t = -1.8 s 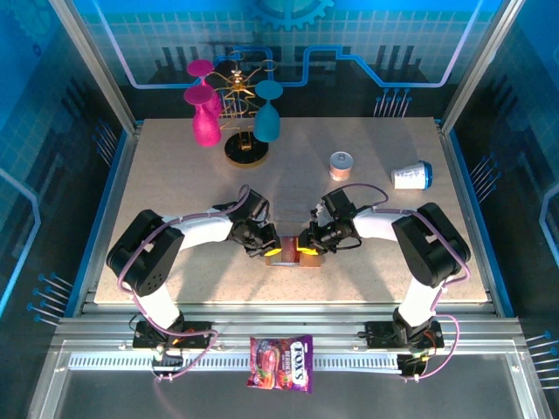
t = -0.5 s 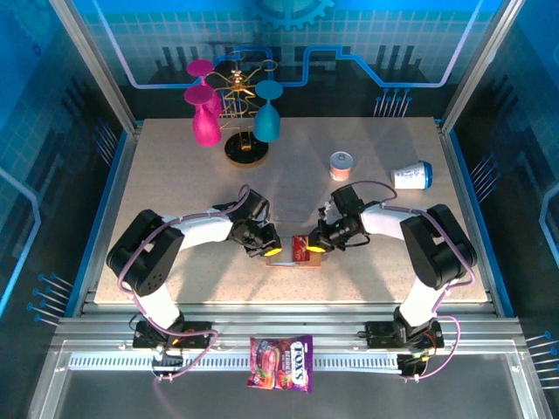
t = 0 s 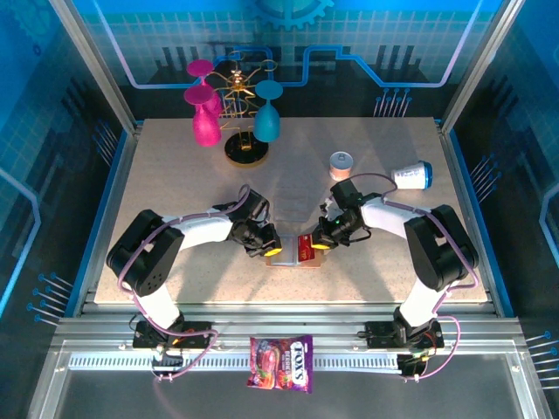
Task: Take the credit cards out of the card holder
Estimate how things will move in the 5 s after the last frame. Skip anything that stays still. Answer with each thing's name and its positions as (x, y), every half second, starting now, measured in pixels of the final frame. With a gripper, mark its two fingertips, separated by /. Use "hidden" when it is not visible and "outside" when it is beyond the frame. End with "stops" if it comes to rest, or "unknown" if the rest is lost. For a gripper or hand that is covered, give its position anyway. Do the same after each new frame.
red credit card: (306, 247) (302, 250) (301, 248) (304, 249) (307, 248) (305, 241) (303, 226) (301, 214) (298, 208) (294, 202) (296, 208)
robot's left gripper: (277, 251)/(279, 250) (277, 252)/(279, 250) (277, 251)/(281, 249) (276, 248)/(283, 244) (278, 246)/(284, 243) (273, 244)/(279, 240) (263, 240)/(268, 235) (257, 238)/(263, 233) (253, 239)/(259, 235) (252, 239)/(257, 235) (248, 238)/(254, 234)
robot's right gripper: (313, 245)/(314, 246) (307, 247)/(310, 248) (304, 247)/(306, 248) (309, 246)/(310, 246) (312, 245)/(313, 245) (309, 237)/(310, 237) (308, 223)/(309, 223) (306, 206)/(306, 205) (298, 196)/(298, 195) (297, 200)/(297, 199) (298, 205)/(298, 205)

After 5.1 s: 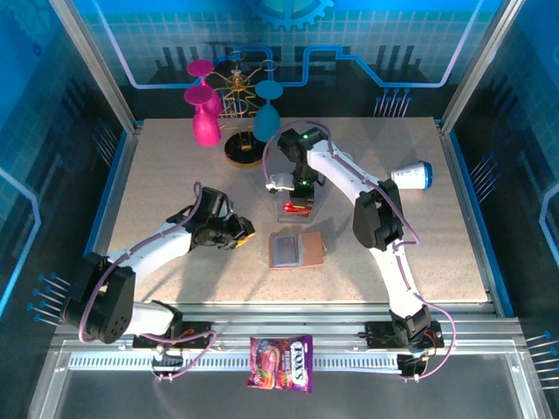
robot's left gripper: (248, 237)/(254, 233) (247, 237)/(253, 233) (248, 237)/(253, 233) (248, 238)/(253, 233) (248, 238)/(253, 234) (248, 238)/(253, 234) (247, 239)/(253, 235) (248, 239)/(253, 235) (252, 241)/(257, 236) (264, 245)/(268, 241) (269, 245)/(273, 242)
robot's right gripper: (298, 206)/(298, 206) (297, 206)/(298, 201) (296, 208)/(297, 198) (297, 210)/(299, 200) (297, 203)/(298, 196) (296, 198)/(297, 193) (297, 201)/(297, 196) (296, 203)/(298, 194) (296, 198)/(299, 189) (294, 207)/(300, 201) (286, 222)/(292, 222)

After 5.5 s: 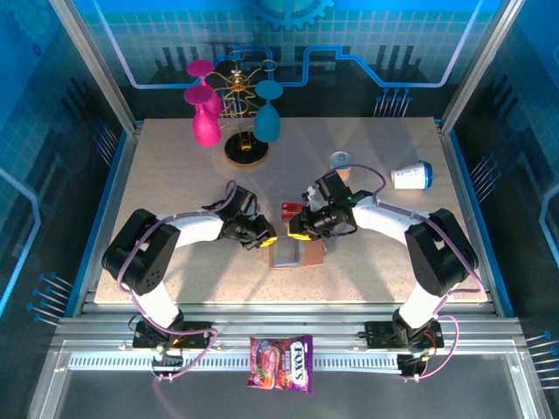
robot's left gripper: (273, 240)/(276, 238) (275, 241)/(277, 239) (275, 240)/(278, 238) (272, 245)/(275, 243) (271, 248)/(273, 247) (271, 249)/(273, 247) (271, 250)/(273, 248) (270, 249)/(273, 247) (280, 244)/(285, 241) (282, 249)/(287, 245) (283, 250)/(287, 246)
robot's right gripper: (289, 234)/(294, 236) (288, 239)/(292, 241) (288, 248)/(292, 250) (288, 249)/(293, 251) (285, 248)/(290, 250) (288, 250)/(295, 252) (289, 250)/(296, 252) stops

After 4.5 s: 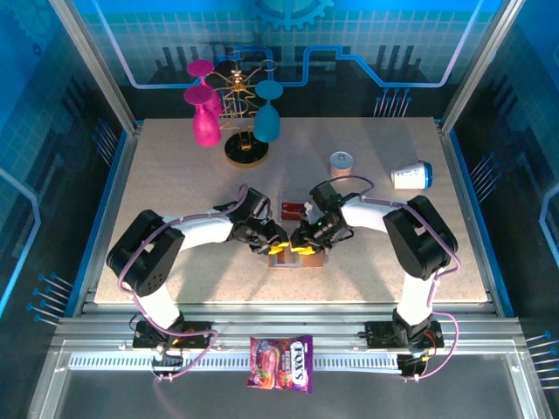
robot's left gripper: (282, 249)/(287, 245) (283, 250)/(287, 246) (284, 248)/(288, 245) (288, 242)/(292, 239) (297, 236)/(304, 231) (305, 240)/(316, 233) (308, 244)/(320, 237) (303, 244)/(315, 237) (282, 247)/(292, 240) (282, 245)/(286, 242) (281, 248)/(284, 246)
robot's right gripper: (292, 250)/(299, 252) (293, 249)/(299, 252) (292, 248)/(299, 250) (298, 238)/(304, 240) (311, 226)/(318, 228) (320, 226)/(326, 229) (325, 228)/(331, 232) (321, 229)/(328, 232) (302, 233)/(308, 235) (295, 242)/(299, 244) (292, 247)/(297, 248)

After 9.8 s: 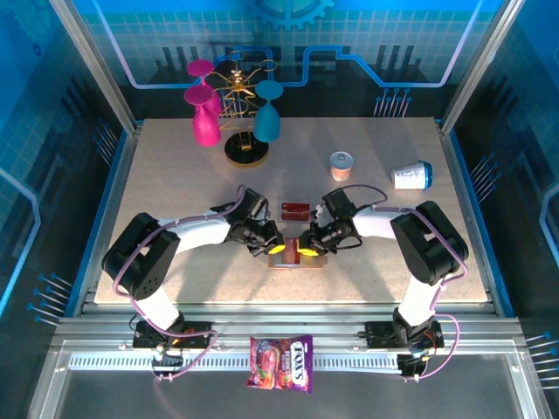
red credit card: (292, 251) (292, 251) (293, 251) (295, 251) (301, 251) stops
robot's right gripper: (298, 250)/(302, 252) (298, 249)/(302, 251) (298, 249)/(301, 251) (301, 249)/(303, 250) (308, 250)/(310, 251) (313, 250)/(314, 251) (314, 251)/(316, 252) (311, 249)/(314, 251) (307, 249)/(311, 251) stops

